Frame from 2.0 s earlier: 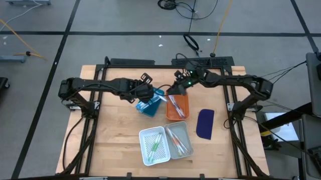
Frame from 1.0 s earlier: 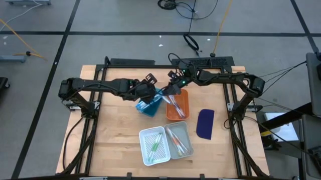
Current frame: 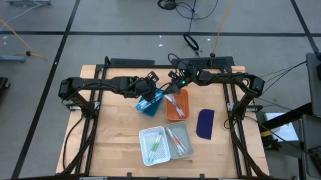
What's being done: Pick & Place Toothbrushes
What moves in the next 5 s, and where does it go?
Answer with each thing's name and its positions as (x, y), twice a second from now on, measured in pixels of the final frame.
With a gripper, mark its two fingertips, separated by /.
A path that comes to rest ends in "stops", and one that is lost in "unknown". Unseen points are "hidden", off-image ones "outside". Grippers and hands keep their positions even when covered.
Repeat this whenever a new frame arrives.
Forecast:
blue wrapped toothbrush: (161, 93) (162, 93) (162, 92) (160, 84) (158, 77) (157, 69) (157, 66) (157, 66) (156, 67) (156, 67) (152, 66)
robot's left gripper: (152, 81)/(151, 81) (154, 78)/(153, 79) (155, 76)/(153, 80) (151, 67)/(149, 74) (146, 66)/(149, 73) (150, 67)/(153, 71) (152, 61)/(155, 63) (154, 61)/(156, 63) (158, 64)/(161, 66) (160, 65)/(160, 65) (157, 63)/(157, 63)
robot's right gripper: (162, 94)/(162, 94) (162, 94)/(162, 93) (162, 94)/(162, 94) (162, 91)/(162, 91) (159, 82)/(159, 82) (157, 73)/(157, 73) (156, 70)/(156, 69) (155, 69)/(155, 69) (155, 70)/(155, 70) (155, 71)/(155, 70) (155, 78)/(156, 76)

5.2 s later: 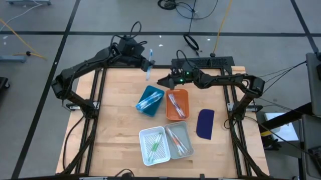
blue wrapped toothbrush: (149, 65) (142, 78) (142, 96) (143, 98) (146, 98) stops
robot's left gripper: (153, 63)/(153, 63) (144, 77)/(144, 77) (145, 93)/(145, 93) (145, 99)/(145, 99) (147, 99)/(148, 99) (149, 100)/(149, 100) (148, 102)/(148, 102) (147, 101)/(148, 102) (145, 100)/(146, 102) (144, 99)/(147, 102) (144, 96)/(148, 101)
robot's right gripper: (156, 82)/(157, 80) (167, 86)/(168, 84) (177, 87)/(177, 84) stops

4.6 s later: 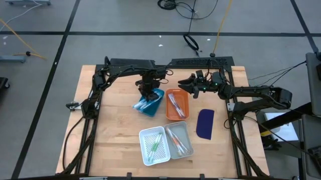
robot's left gripper: (144, 99)/(147, 103) (146, 95)/(150, 99) (145, 77)/(150, 83) (145, 73)/(146, 74) (140, 76)/(140, 76) (134, 77)/(134, 77) (129, 80)/(129, 80) (124, 87)/(124, 87) (122, 90)/(122, 91) (122, 95)/(122, 95) (123, 97)/(123, 98)
robot's right gripper: (178, 85)/(178, 82) (178, 85)/(178, 82) (178, 85)/(178, 82) (179, 82)/(179, 80) (182, 82)/(182, 82) (187, 80)/(187, 80) (195, 80)/(195, 80) (200, 83)/(200, 83) (201, 87)/(201, 87) (203, 89)/(203, 89) (200, 93)/(200, 93)

